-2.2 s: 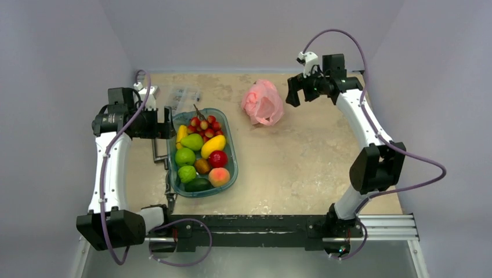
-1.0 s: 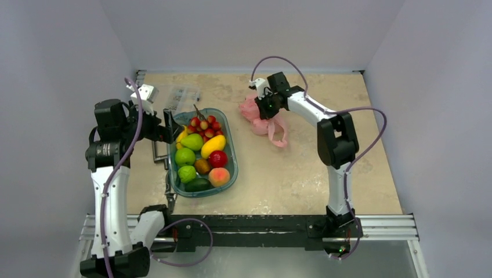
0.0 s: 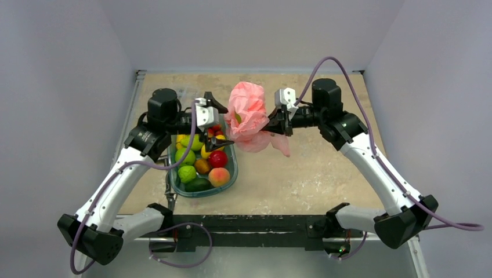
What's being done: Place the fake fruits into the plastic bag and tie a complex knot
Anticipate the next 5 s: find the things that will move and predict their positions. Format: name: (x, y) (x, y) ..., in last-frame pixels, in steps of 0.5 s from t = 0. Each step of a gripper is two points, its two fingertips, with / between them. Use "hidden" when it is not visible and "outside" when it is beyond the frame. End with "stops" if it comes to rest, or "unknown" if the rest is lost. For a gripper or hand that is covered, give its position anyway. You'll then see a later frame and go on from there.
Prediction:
pink plastic bag: (251, 118) (245, 123) (249, 150) (250, 152) (248, 152) (245, 153) (241, 153) (238, 146) (248, 133) (257, 125) (269, 121)
robot's left gripper: (231, 113)/(234, 140) (221, 127)/(221, 127) (231, 129)/(231, 129) (229, 125)/(229, 125) (220, 118)/(220, 118) (209, 122)/(209, 122) (203, 125)/(203, 125) (201, 124)/(201, 124) (208, 82)/(217, 92) (219, 83)/(235, 108) (283, 117)/(284, 142)
robot's right gripper: (258, 127)/(258, 127) (265, 139)/(271, 114) (257, 136)/(261, 113) (267, 159)/(266, 138) (270, 171)/(271, 152) (264, 166)/(267, 150) (263, 164)/(266, 148) (264, 152)/(265, 152) (286, 134)/(286, 134) (288, 115)/(288, 115) (288, 110)/(288, 110)

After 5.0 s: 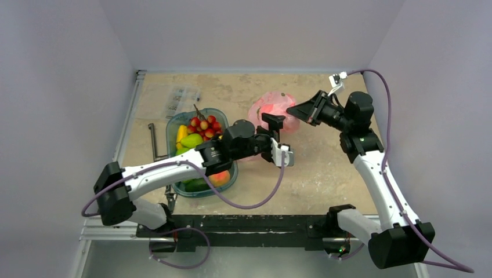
pink plastic bag: (269, 121) (266, 132) (264, 141) (263, 144) (261, 145) (260, 148) (264, 154) (268, 157) (269, 153) (274, 146) (286, 144)
robot's left gripper: (283, 117)/(284, 142) (253, 98)/(253, 98) (260, 107)/(260, 107) (261, 108)/(261, 108) (261, 110)/(261, 110) (256, 115)/(256, 115) (222, 115)/(229, 126) (238, 110)/(239, 135) (226, 129)/(226, 129) (237, 79)/(247, 104) (288, 137)/(283, 160)
robot's right gripper: (288, 110)/(288, 110) (296, 102)/(311, 93) (291, 137)/(301, 118) (294, 149)/(299, 130) (284, 161)/(286, 137) (292, 140)/(292, 140) (300, 136)/(300, 136) (297, 138)/(297, 138) (299, 137)/(299, 137) (307, 127)/(307, 127) (305, 128)/(305, 128)

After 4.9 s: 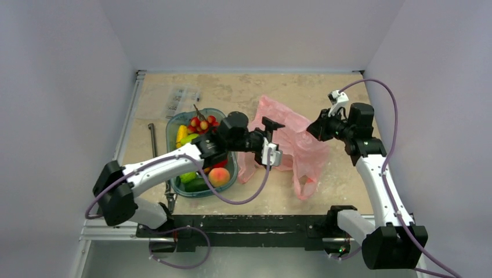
pink plastic bag: (286, 144) (284, 144) (282, 145) (282, 145) (284, 148) (288, 154) (290, 156) (291, 156) (292, 154) (292, 143) (293, 132)
robot's left gripper: (284, 127)/(280, 152) (288, 151)/(288, 151) (282, 149)/(282, 149) (283, 149)/(283, 149) (283, 155)/(283, 155) (268, 185)/(268, 185) (250, 133)/(257, 156) (239, 149)/(248, 169) (251, 162)/(251, 162) (259, 128)/(259, 128) (261, 117)/(261, 117)
robot's right gripper: (306, 128)/(306, 128) (308, 129)/(309, 129) (313, 136)/(324, 130) (309, 131)/(319, 124) (310, 121)/(310, 121) (326, 119)/(326, 119) (324, 119)/(340, 112) (291, 114)/(305, 102) (293, 122)/(293, 122) (297, 109)/(312, 100) (287, 147)/(300, 128)

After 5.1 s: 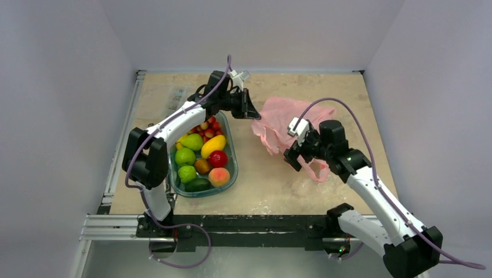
pink plastic bag: (293, 129) (282, 129) (272, 128) (267, 131) (264, 134) (269, 140) (271, 142) (263, 133) (256, 127) stops
robot's left gripper: (261, 117)/(261, 117) (256, 116)/(256, 116) (228, 91)/(243, 99) (220, 110)/(237, 118) (224, 110)/(224, 110) (245, 114)/(245, 114) (244, 102)/(246, 103) (210, 78)/(224, 85) (172, 116)/(189, 119) (189, 119)/(203, 119) (200, 115)/(201, 115)
robot's right gripper: (284, 158)/(297, 139) (301, 150)/(301, 150) (291, 129)/(291, 129) (284, 130)/(284, 130) (297, 136)/(310, 129) (265, 127)/(279, 107) (277, 138)/(277, 138) (275, 132)/(275, 132) (270, 121)/(270, 121) (269, 121)/(269, 121) (268, 117)/(268, 117)

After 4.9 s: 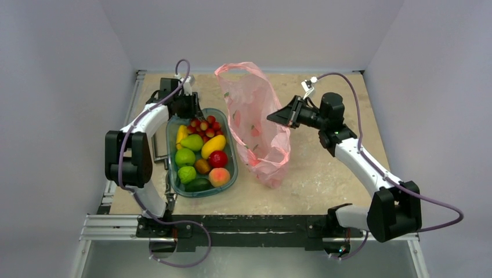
pink plastic bag: (256, 125) (263, 131) (265, 133) (264, 135) (268, 135) stops
red grape bunch: (205, 127) (207, 118) (226, 110) (246, 124) (262, 148) (262, 150) stops
green pear: (192, 142) (192, 142) (192, 142) (192, 142) (192, 142) (192, 142) (192, 142) (192, 141) (197, 131) (251, 100) (260, 123)
robot's left gripper: (197, 115)/(202, 115) (194, 104)/(194, 104) (236, 82)/(236, 82) (246, 108)/(246, 108) (253, 111)/(262, 123) (197, 91)/(213, 103) (186, 132)/(197, 147) (195, 134)/(199, 151) (197, 118)/(202, 132) (263, 92)/(268, 109) (267, 115)/(275, 133)
robot's right gripper: (268, 117)/(268, 117) (271, 122)/(271, 122) (272, 121)/(272, 121) (277, 120)/(277, 120) (277, 121)/(277, 121) stops

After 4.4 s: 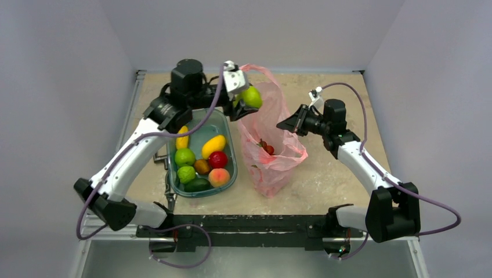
green pear: (250, 97) (259, 120) (264, 134) stops
red apple: (218, 159) (218, 159) (218, 159) (218, 159) (214, 153) (210, 146) (237, 134) (263, 123) (249, 140) stops
yellow mango: (213, 146) (213, 146) (213, 146) (213, 146) hidden hidden hidden (203, 139) stops
robot's left gripper: (252, 89)/(258, 108) (267, 116)/(274, 132) (252, 86)/(264, 108) (198, 135)/(211, 150) (214, 138)/(224, 153) (207, 140)/(217, 152) (233, 93)/(242, 113) (262, 115)/(269, 132) (256, 89)/(267, 114) (199, 109)/(209, 130) (206, 130)/(208, 149)

